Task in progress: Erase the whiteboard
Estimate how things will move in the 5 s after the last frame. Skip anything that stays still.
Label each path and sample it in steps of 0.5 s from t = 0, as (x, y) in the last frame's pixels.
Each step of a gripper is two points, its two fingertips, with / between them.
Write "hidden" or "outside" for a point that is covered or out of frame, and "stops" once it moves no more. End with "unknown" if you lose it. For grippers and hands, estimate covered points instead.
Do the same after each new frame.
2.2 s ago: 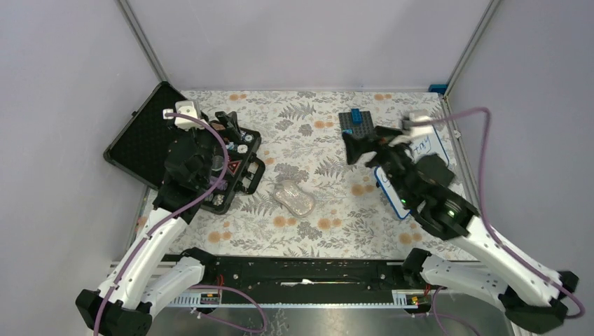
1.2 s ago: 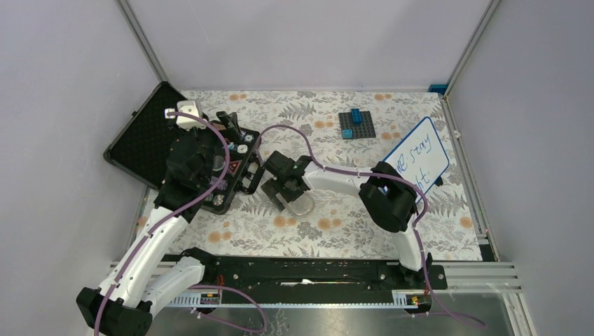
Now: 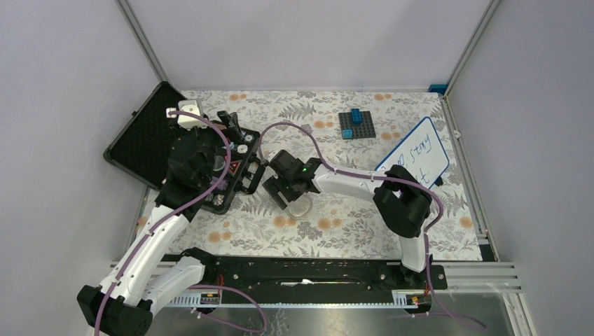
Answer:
silver-grey sponge: (292, 198) (292, 199) (292, 200) (291, 199) (291, 198) (292, 197) (302, 180) (313, 163) hidden (408, 187) (406, 191)
robot's left gripper: (202, 118)/(233, 112) (202, 118)/(233, 112) (203, 118)/(234, 113) (203, 118)/(234, 113) (203, 118)/(234, 113) (203, 118)/(234, 113) (204, 118)/(235, 113) (221, 119)/(251, 118) (316, 141)/(335, 147) (361, 167)/(373, 170) (375, 170)/(379, 172)
robot's right gripper: (281, 204)/(296, 190) (282, 208)/(296, 196) (281, 209)/(295, 196) (283, 208)/(293, 199) (283, 206)/(292, 199) (282, 207)/(295, 197) (288, 195)/(288, 195) (325, 139)/(325, 139) (404, 151)/(404, 151) (405, 179)/(405, 179) (400, 183)/(400, 183)

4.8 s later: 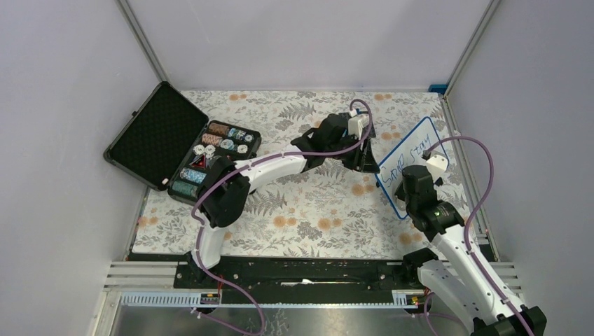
silver-grey sponge: (408, 191) (402, 190) (394, 186) (386, 172) (396, 181) (389, 176) (384, 162) (402, 162) (388, 164) (407, 179) (389, 168)
robot's right gripper: (405, 183)/(405, 183) (396, 184)/(396, 184) (388, 182)/(388, 182) (379, 165)/(379, 165) (396, 176)/(396, 176) (378, 167)/(378, 167) (380, 156)/(380, 156) (396, 156)/(396, 156) (384, 157)/(384, 157) (403, 173)/(403, 173) (382, 162)/(382, 162)

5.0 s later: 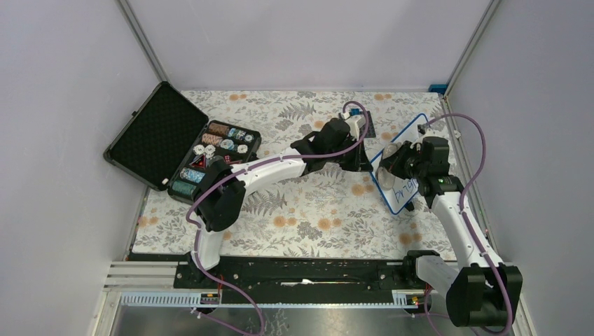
silver-grey sponge: (388, 167) (400, 177) (381, 170) (383, 191) (381, 169) (398, 164) (404, 164) (396, 152) (394, 150) (409, 154) (397, 146)
robot's right gripper: (382, 162)/(382, 162) (397, 172)/(397, 172) (372, 166)/(372, 166) (378, 186)/(378, 186) (374, 164)/(374, 164) (406, 162)/(406, 162) (390, 152)/(390, 152) (403, 154)/(403, 154) (388, 145)/(388, 145) (405, 147)/(405, 147) (391, 142)/(391, 142)

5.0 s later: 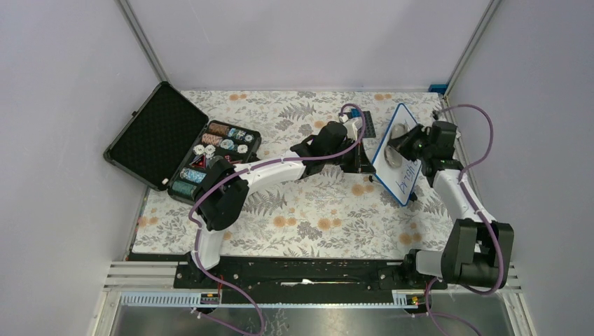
silver-grey sponge: (396, 146) (398, 140) (392, 133) (404, 139) (406, 142) (401, 134) (407, 140) (402, 138) (396, 133) (410, 140) (397, 124)
robot's right gripper: (390, 142)/(390, 142) (399, 138)/(399, 138) (390, 135)/(390, 135) (405, 136)/(405, 136) (392, 131)/(392, 131) (400, 132)/(400, 132) (404, 134)/(404, 134) (397, 134)/(397, 134) (387, 127)/(387, 127) (406, 134)/(406, 134) (393, 118)/(393, 118)

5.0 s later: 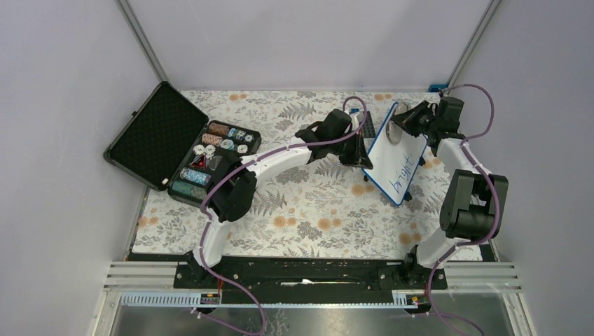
silver-grey sponge: (396, 123) (413, 138) (397, 115) (416, 136) (396, 121) (415, 153) (400, 147) (415, 162) (398, 153) (412, 166) (408, 168)
robot's right gripper: (393, 118)/(393, 118) (410, 133)/(410, 133) (392, 112)/(392, 112) (412, 131)/(412, 131) (393, 119)/(393, 119) (415, 151)/(415, 151) (400, 145)/(400, 145) (410, 156)/(410, 156) (399, 151)/(399, 151) (402, 156)/(402, 156) (403, 161)/(403, 161)

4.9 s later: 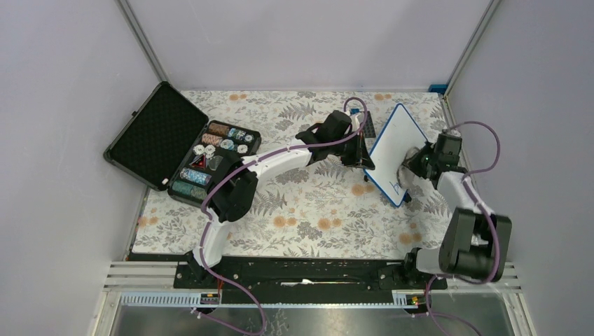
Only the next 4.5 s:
silver-grey sponge: (408, 168) (407, 169) (401, 171) (402, 175) (395, 176) (403, 184) (407, 175) (407, 178) (399, 172) (407, 175)
robot's right gripper: (405, 162)/(405, 162) (391, 163)/(391, 163) (398, 167)/(398, 167) (387, 169)/(387, 169) (394, 174)/(394, 174) (397, 178)/(397, 178) (405, 173)/(405, 173) (405, 175)/(405, 175) (398, 169)/(398, 169) (405, 169)/(405, 169)

